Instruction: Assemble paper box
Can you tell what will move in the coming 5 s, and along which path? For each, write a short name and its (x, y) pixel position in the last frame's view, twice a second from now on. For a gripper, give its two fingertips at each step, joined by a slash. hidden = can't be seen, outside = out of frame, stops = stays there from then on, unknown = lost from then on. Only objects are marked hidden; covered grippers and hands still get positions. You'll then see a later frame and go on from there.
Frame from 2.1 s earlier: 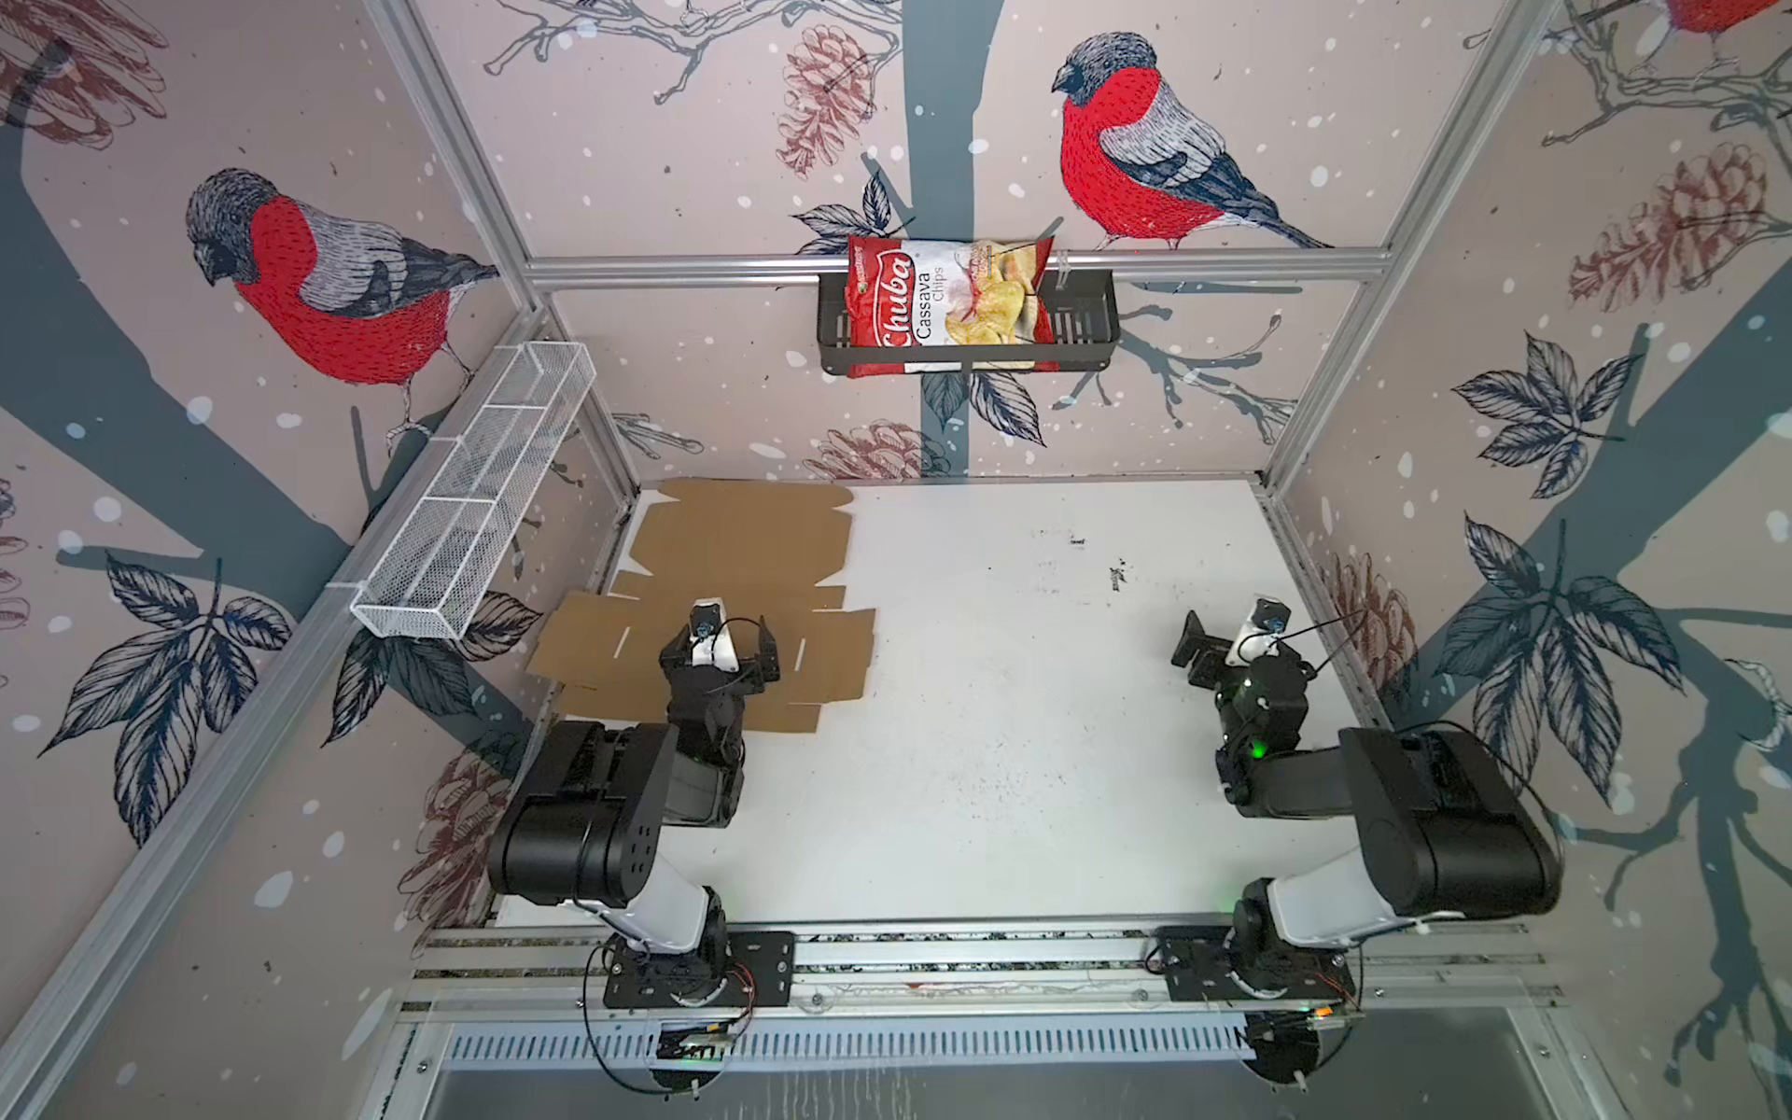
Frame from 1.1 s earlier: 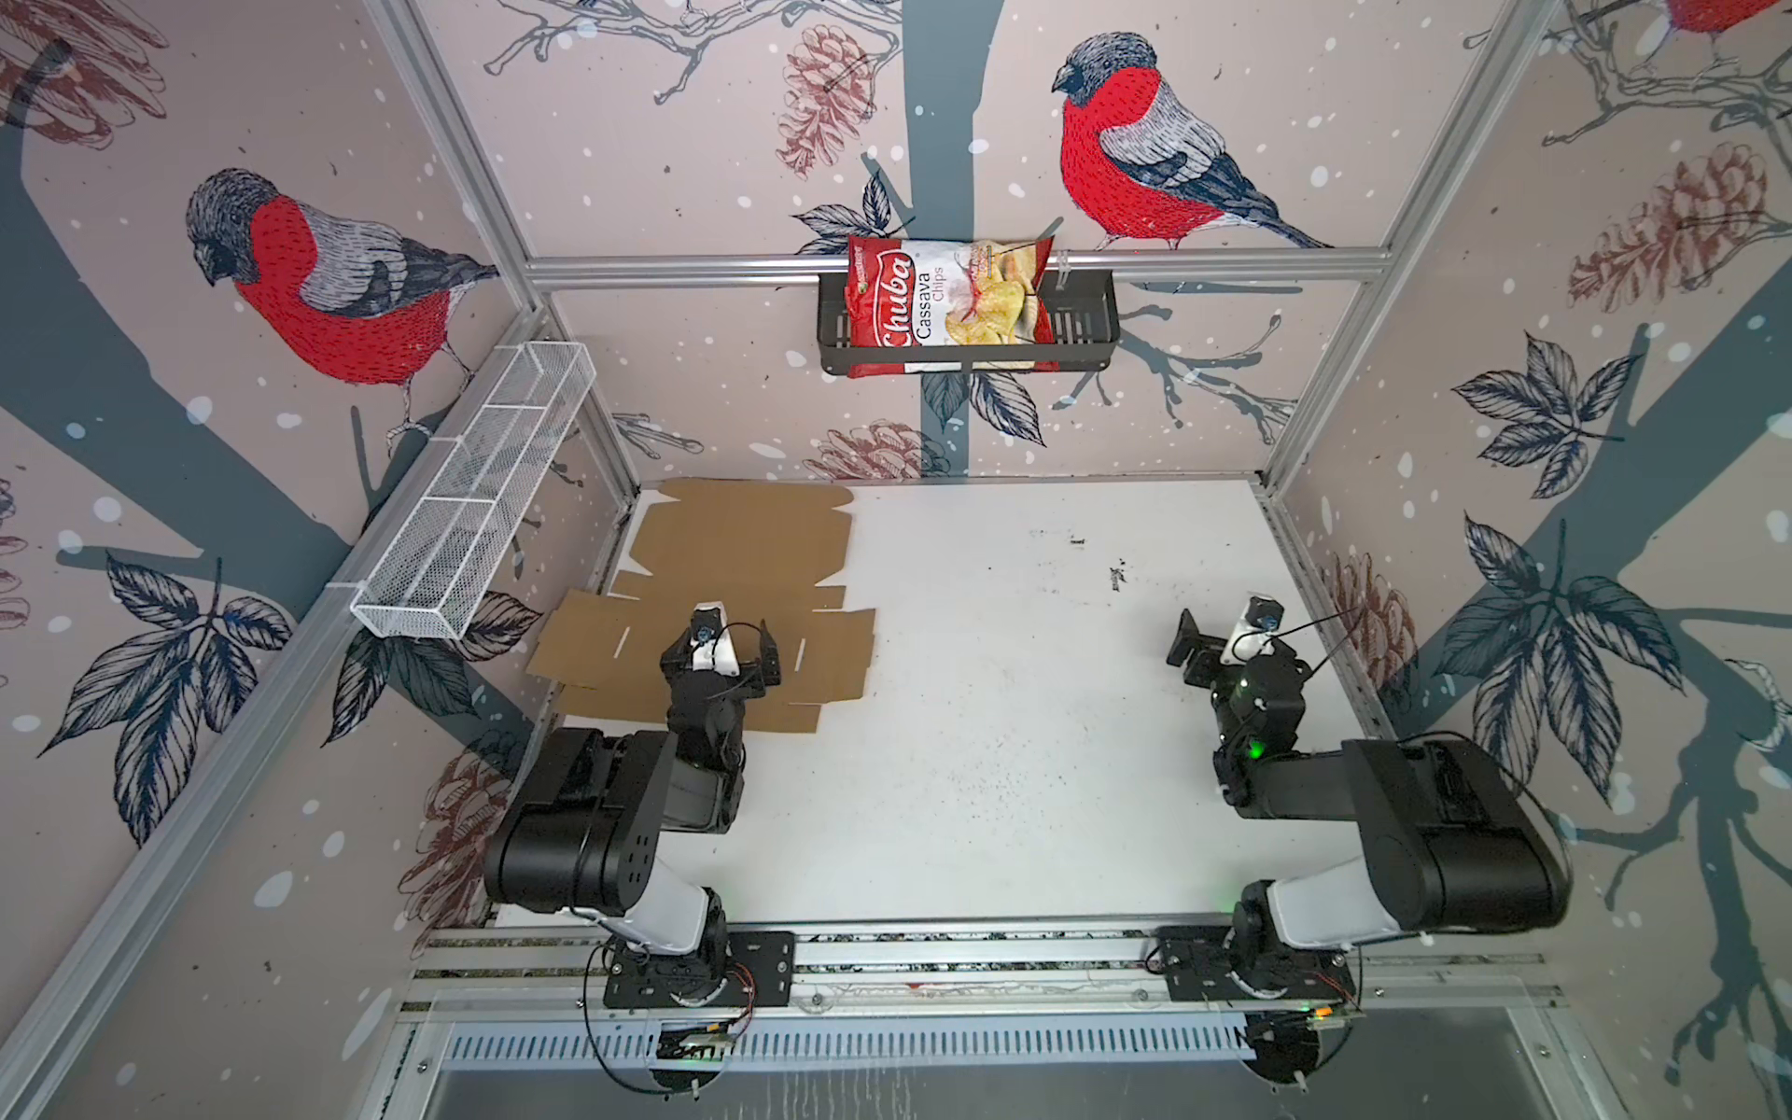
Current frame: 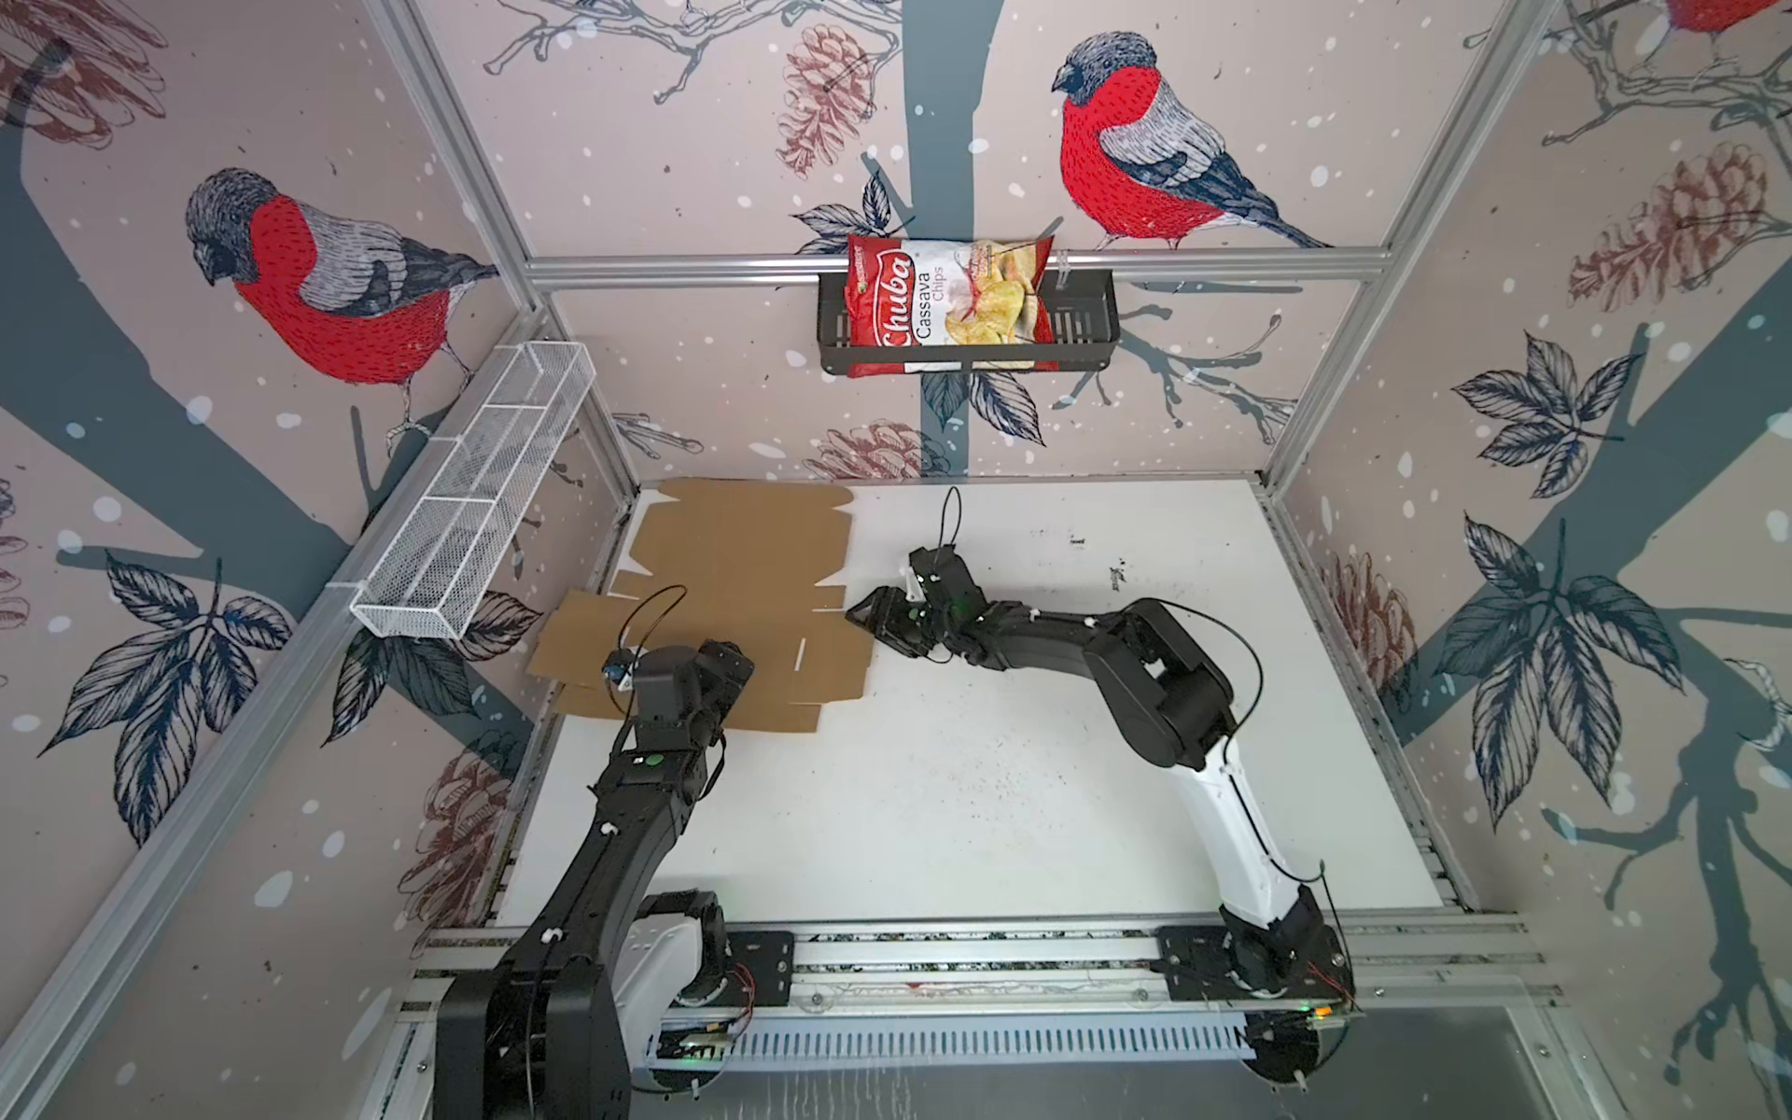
brown cardboard box blank: (720, 608) (720, 608) (721, 608) (746, 607) (804, 605) (883, 623) (952, 638) (973, 657) (979, 689) stops
robot's left gripper: (697, 703)/(731, 647) (725, 745)/(744, 685) (727, 736)/(743, 677) (728, 728)/(741, 673) (776, 701)/(780, 678) (778, 628)/(779, 627) (853, 661)/(855, 660) (889, 604)/(890, 605) (898, 582)/(899, 583) (904, 569)/(905, 574) (784, 551)/(840, 594)
robot's right gripper: (847, 614)/(872, 630) (922, 622)/(923, 623) (860, 628)/(875, 645) (872, 633)/(873, 634) (930, 644)/(930, 645) (986, 624)/(999, 652) (1102, 572)/(1142, 594) (1065, 534)/(1107, 526) (1059, 524)/(1084, 495) (1066, 542)/(1067, 541) (1094, 561)/(1094, 560)

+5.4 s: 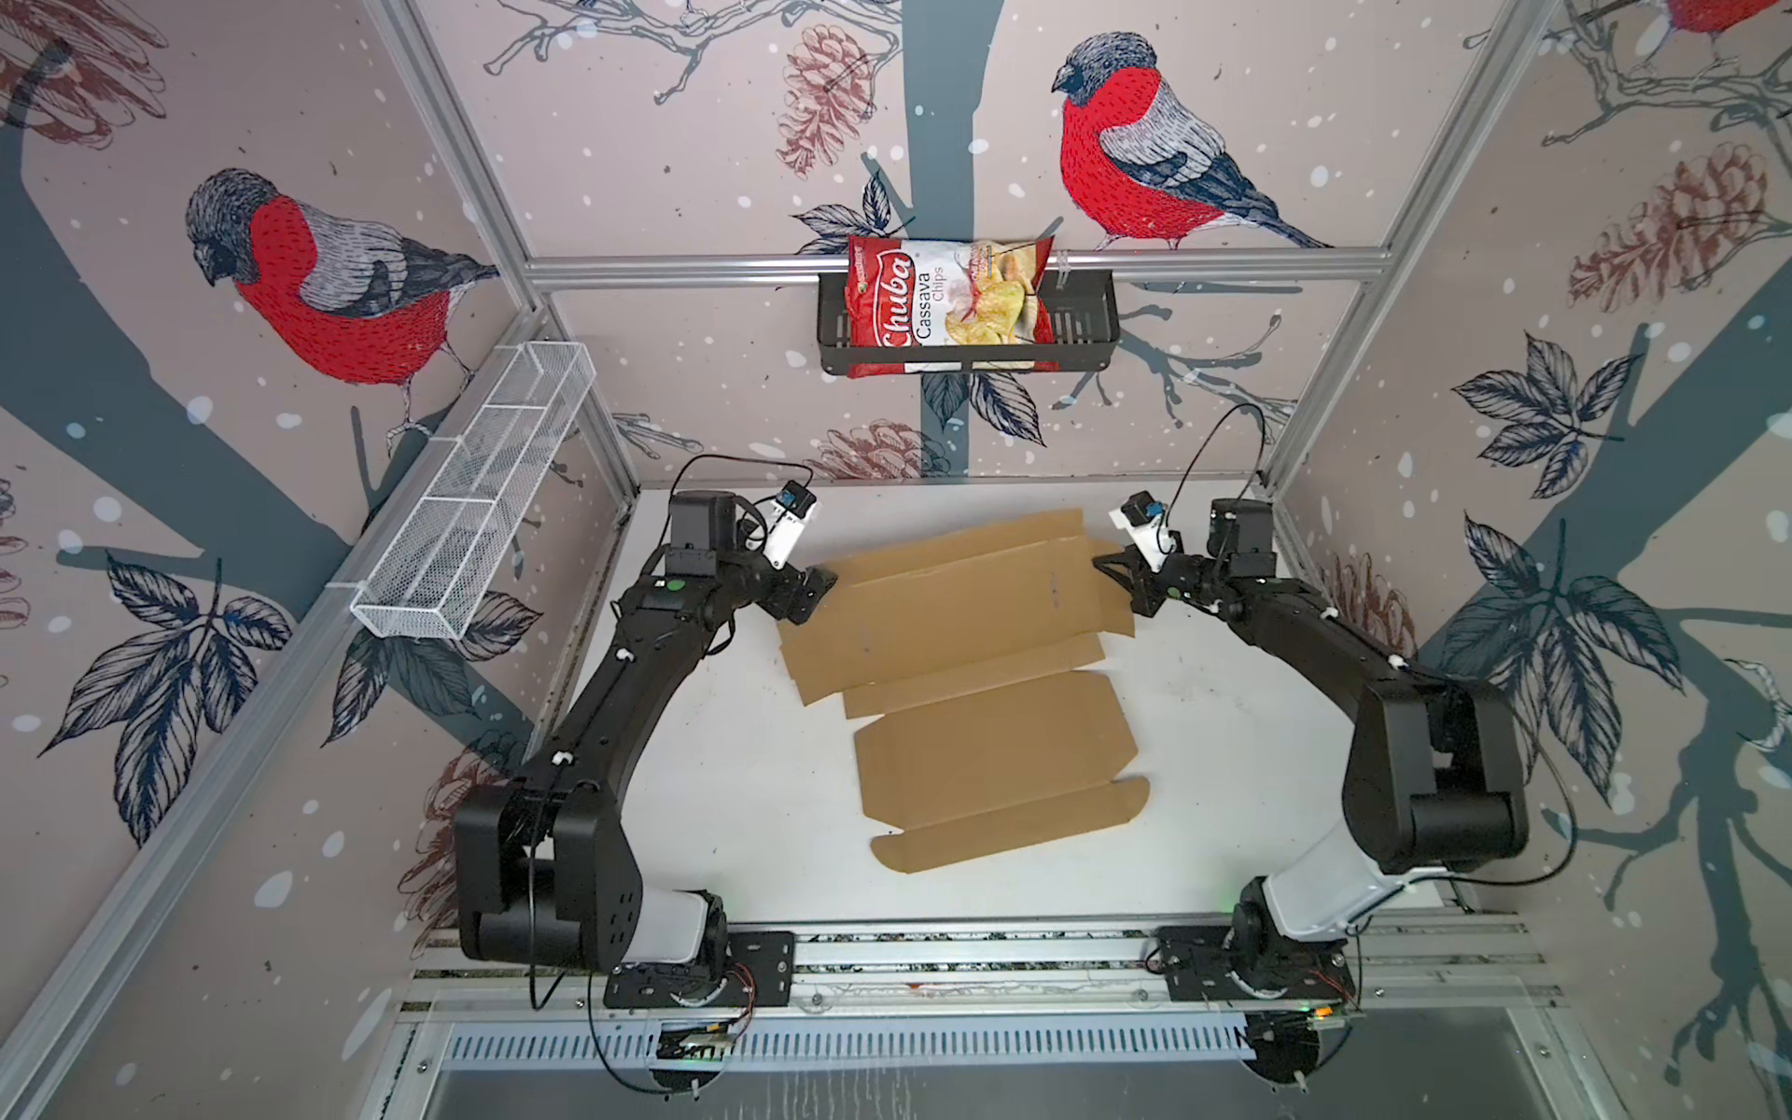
brown cardboard box blank: (972, 686) (972, 689) (974, 689) (972, 680) (963, 700) (963, 700) (961, 712) (959, 739) (971, 729) (985, 693) (983, 697)
robot's left gripper: (786, 543)/(833, 578) (827, 556)/(847, 572) (827, 589)/(850, 602) (836, 582)/(846, 588) (841, 587)/(842, 588) (843, 586)/(845, 588) (836, 575)/(844, 580) (852, 583)/(864, 586) (771, 568)/(818, 566) (794, 621)/(836, 630) (813, 606)/(833, 615)
robot's right gripper: (1094, 563)/(1095, 561) (1087, 565)/(1088, 564) (1098, 563)/(1099, 562) (1098, 563)/(1099, 562) (1097, 548)/(1125, 523) (1057, 559)/(1075, 533) (1045, 562)/(1055, 556) (1045, 573)/(1054, 572) (1077, 545)/(1078, 545) (1073, 525)/(1074, 524) (1069, 530)/(1070, 530)

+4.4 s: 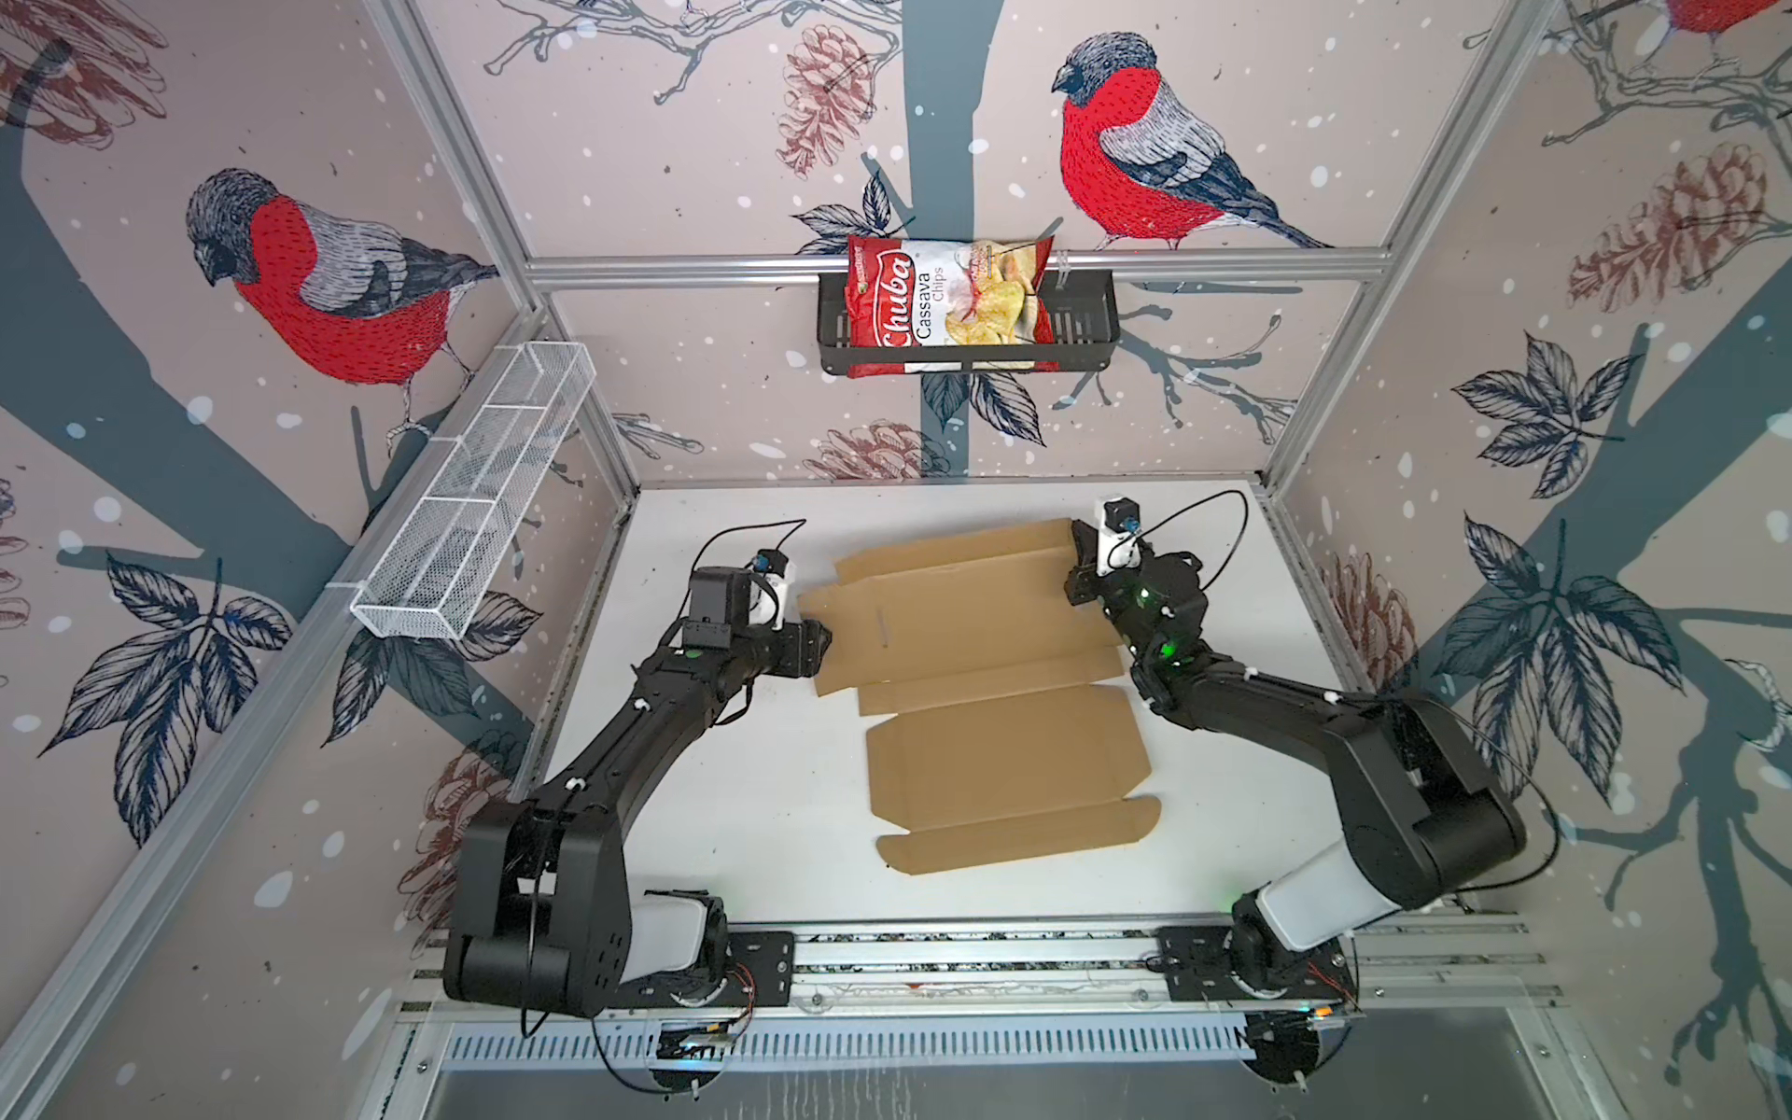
brown cardboard box blank: (986, 692) (983, 696) (980, 700) (978, 698) (977, 703) (984, 715) (992, 709) (999, 689) (1010, 691) (1021, 680) (1025, 664)
robot's left gripper: (785, 631)/(829, 636) (798, 607)/(826, 616) (824, 615)/(829, 618) (836, 604)/(838, 605) (844, 594)/(844, 595) (836, 591)/(848, 603) (764, 549)/(809, 566) (805, 544)/(832, 553) (846, 596)/(866, 609) (865, 610)/(885, 625) (847, 622)/(874, 633)
robot's right gripper: (1075, 524)/(1077, 524) (1070, 528)/(1071, 528) (1070, 533)/(1075, 531) (1041, 529)/(1067, 495) (978, 580)/(985, 546) (982, 592)/(982, 590) (994, 573)/(995, 570) (992, 573)/(993, 570) (990, 575)/(991, 571) (988, 568)/(988, 563) (992, 554)/(994, 545)

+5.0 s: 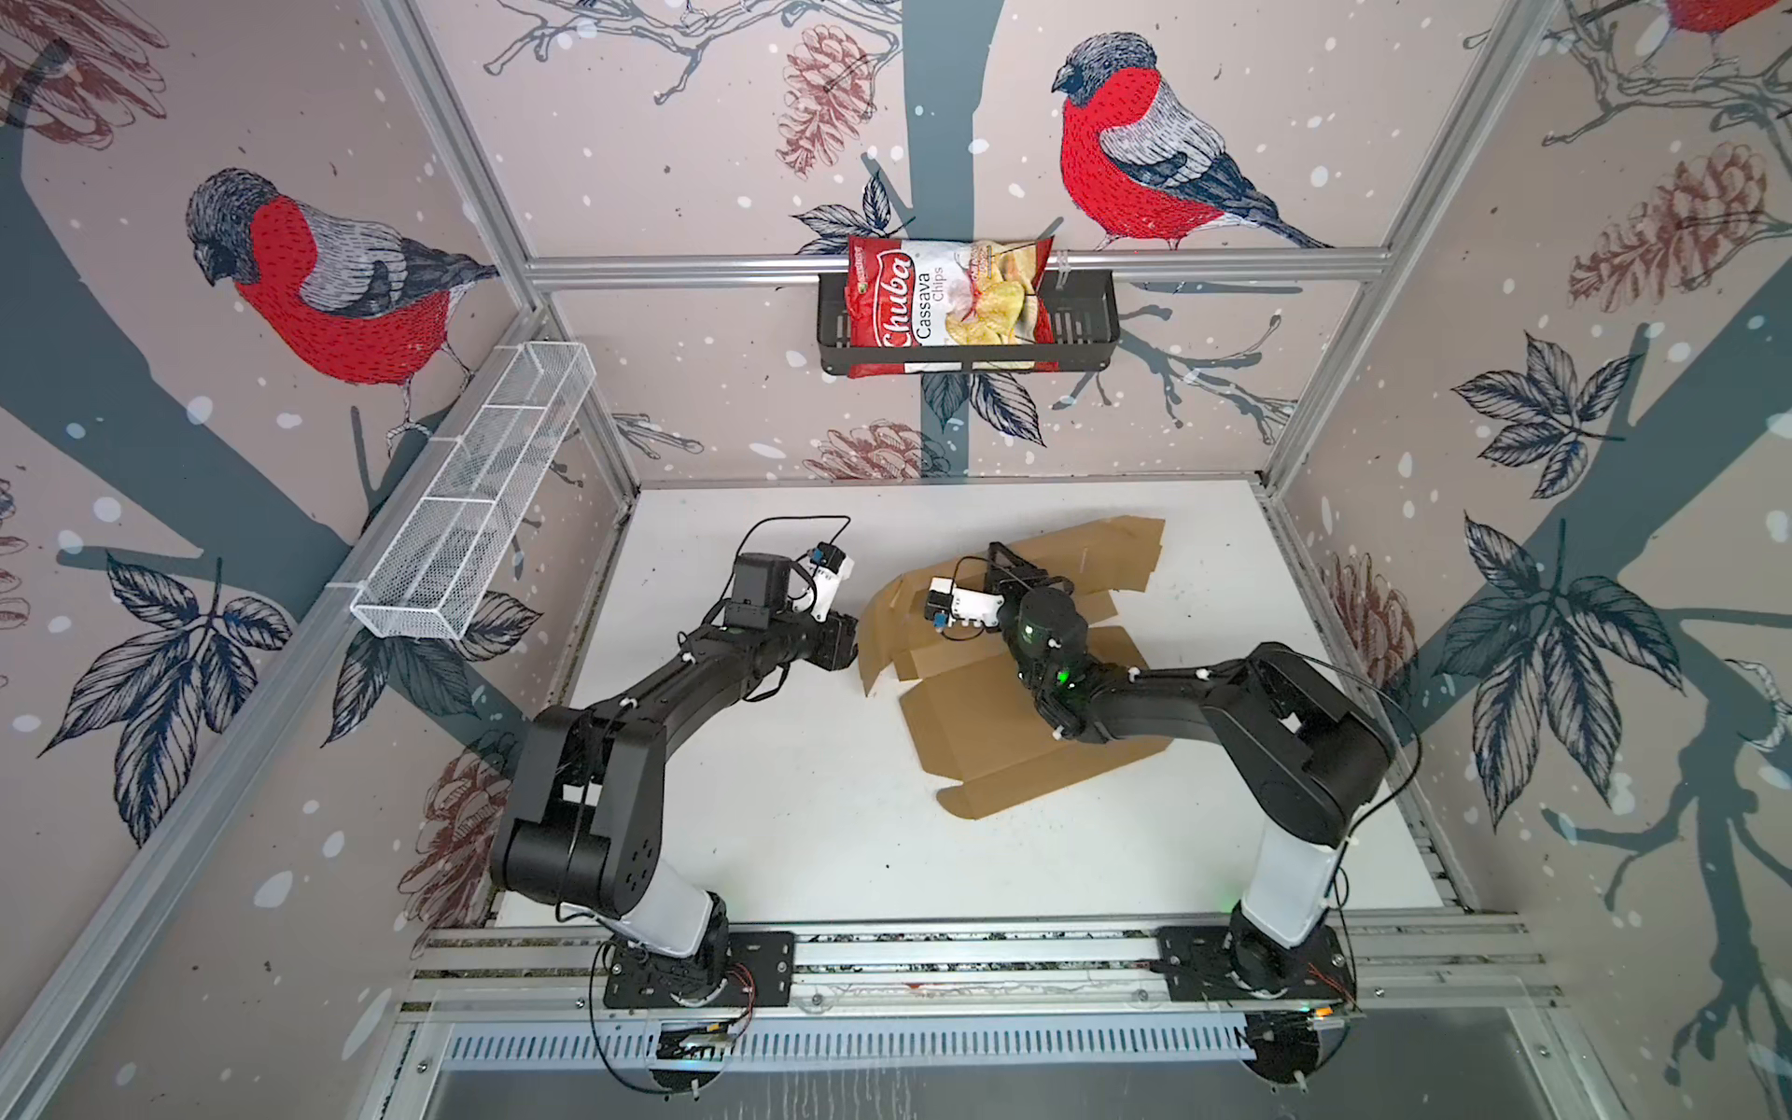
brown cardboard box blank: (1025, 664) (1044, 686) (1044, 683) (1077, 686) (1103, 691) (1100, 700) (1100, 700) (1105, 685) (1071, 678) (1038, 672) (1013, 665)
robot's left gripper: (847, 622)/(874, 633) (871, 627)/(899, 639) (875, 626)/(908, 641) (896, 635)/(932, 662) (904, 639)/(948, 673) (894, 670)/(931, 661) (918, 724)/(935, 708) (933, 645)/(934, 644) (884, 572)/(885, 573) (873, 575)/(874, 576) (866, 575)/(883, 592)
robot's right gripper: (992, 554)/(994, 545) (991, 565)/(994, 551) (989, 561)/(994, 547) (994, 571)/(1000, 557) (996, 571)/(1000, 561) (1013, 536)/(1039, 511) (1038, 596)/(1067, 574) (1049, 564)/(1082, 537) (1082, 527)/(1104, 485) (1069, 548)/(1078, 519) (1064, 564)/(1064, 562)

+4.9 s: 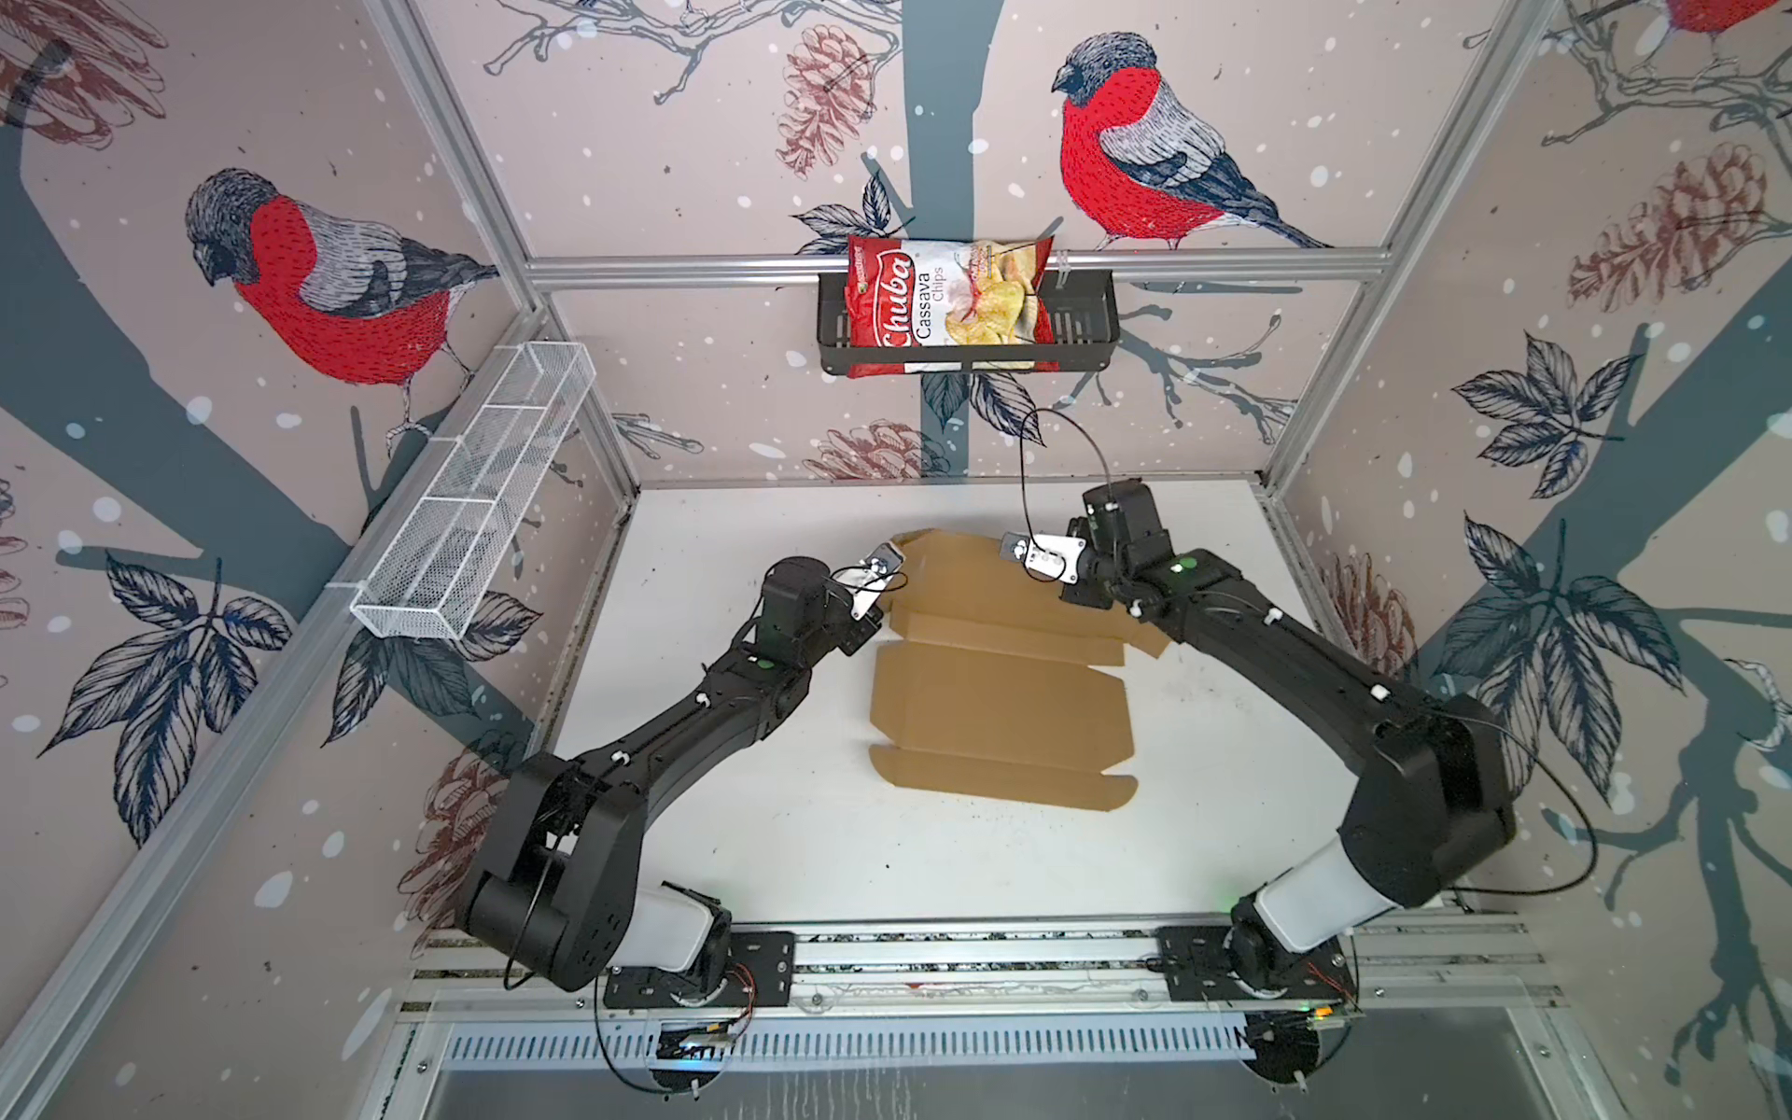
brown cardboard box blank: (1011, 666) (1021, 661) (1022, 656) (1024, 654) (1028, 654) (1026, 654) (1021, 651) (1013, 651) (1006, 675) (1007, 716) (1011, 728)
robot's left gripper: (870, 576)/(875, 581) (788, 539)/(843, 564) (810, 554)/(847, 567) (861, 594)/(892, 610) (883, 612)/(918, 631) (891, 586)/(928, 605) (894, 575)/(928, 591) (907, 567)/(928, 578) (904, 571)/(909, 574) (917, 592)/(921, 594) (925, 599)/(930, 602)
robot's right gripper: (1062, 554)/(1063, 551) (1065, 558)/(1065, 556) (1047, 552)/(1047, 550) (1047, 549)/(1047, 548) (1047, 552)/(1048, 548) (1046, 558)/(1046, 556) (1044, 561)/(1044, 559) (1036, 558)/(1036, 557) (1028, 566)/(1030, 557) (1017, 542)/(1047, 495) (957, 555)/(981, 540)

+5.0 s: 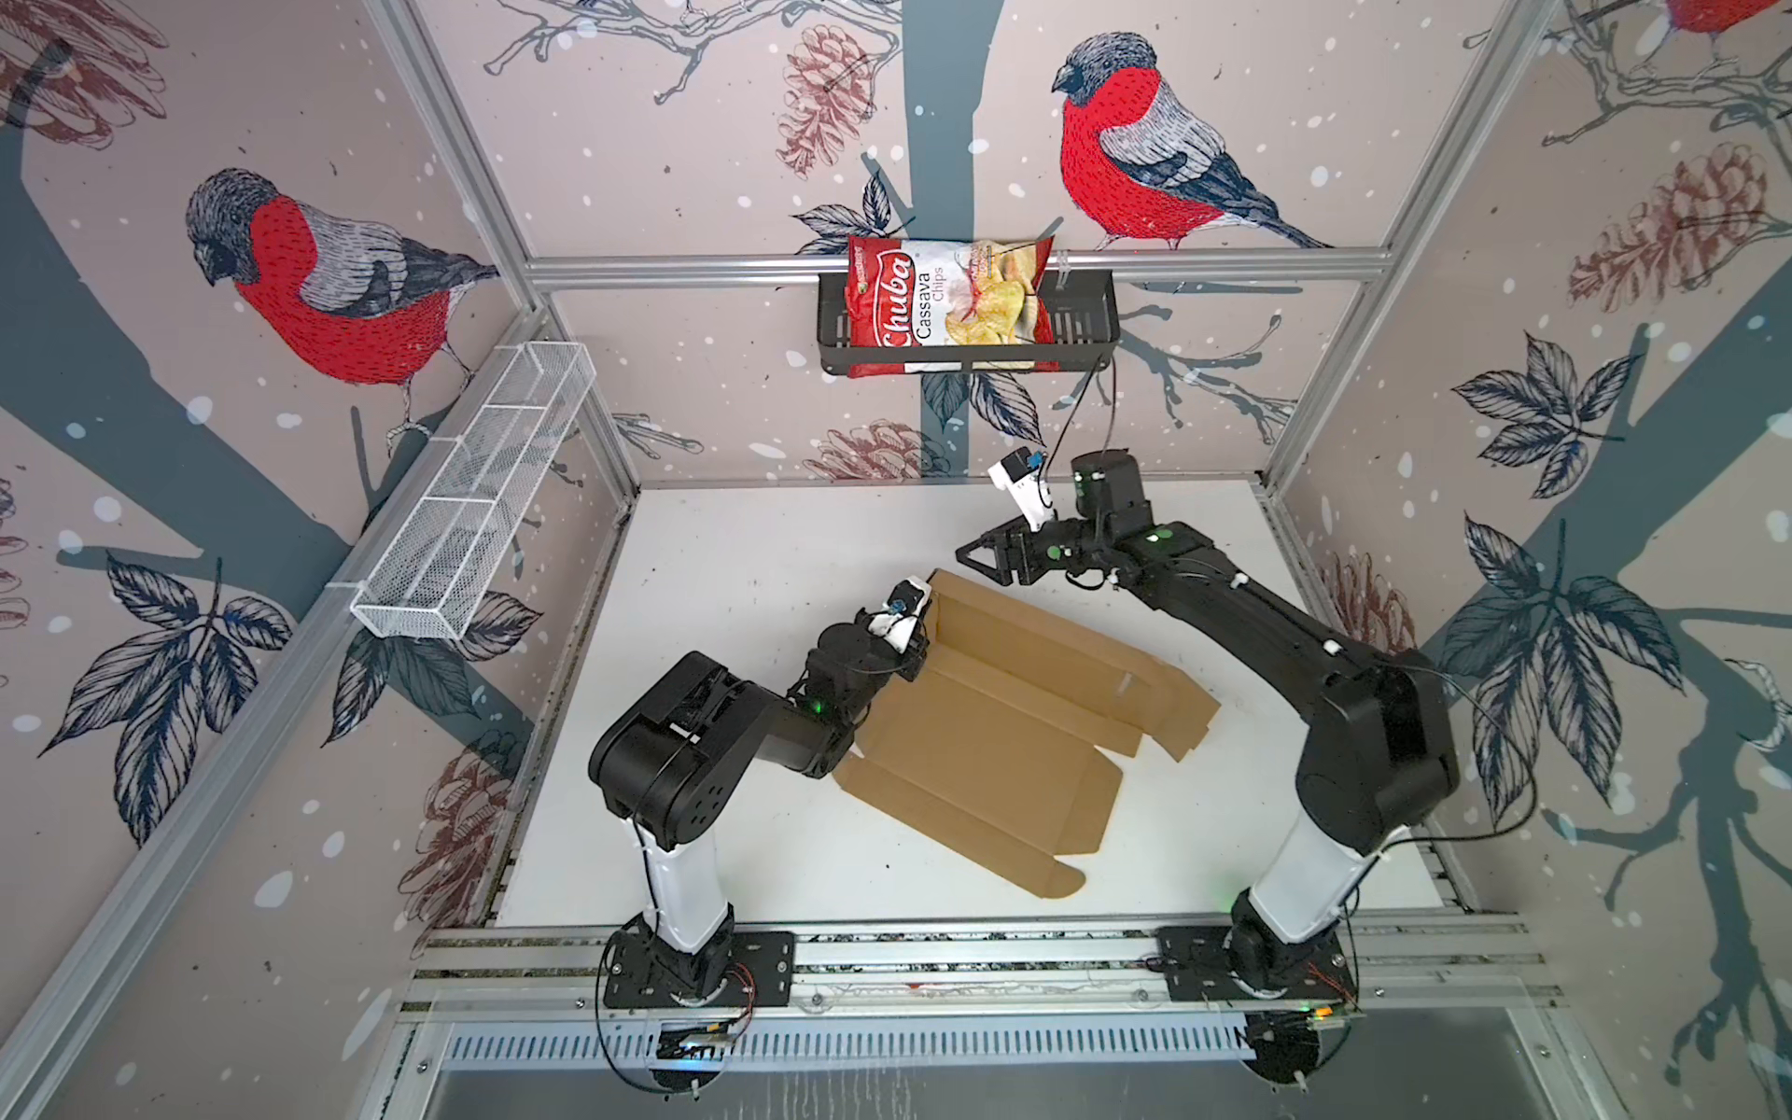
robot's left gripper: (925, 599)/(930, 602) (922, 607)/(929, 612) (909, 622)/(928, 634) (916, 624)/(934, 633) (925, 625)/(929, 627) (912, 624)/(930, 629) (917, 633)/(923, 635) (905, 638)/(909, 638) (887, 644)/(891, 644) stops
robot's right gripper: (957, 555)/(981, 540) (931, 586)/(950, 578) (929, 604)/(948, 593) (932, 604)/(948, 594) (930, 611)/(946, 601) (933, 612)/(948, 603) (934, 611)/(949, 602) (938, 587)/(960, 573) (1051, 554)/(1098, 555) (1064, 639)/(1110, 653) (1044, 622)/(1073, 642)

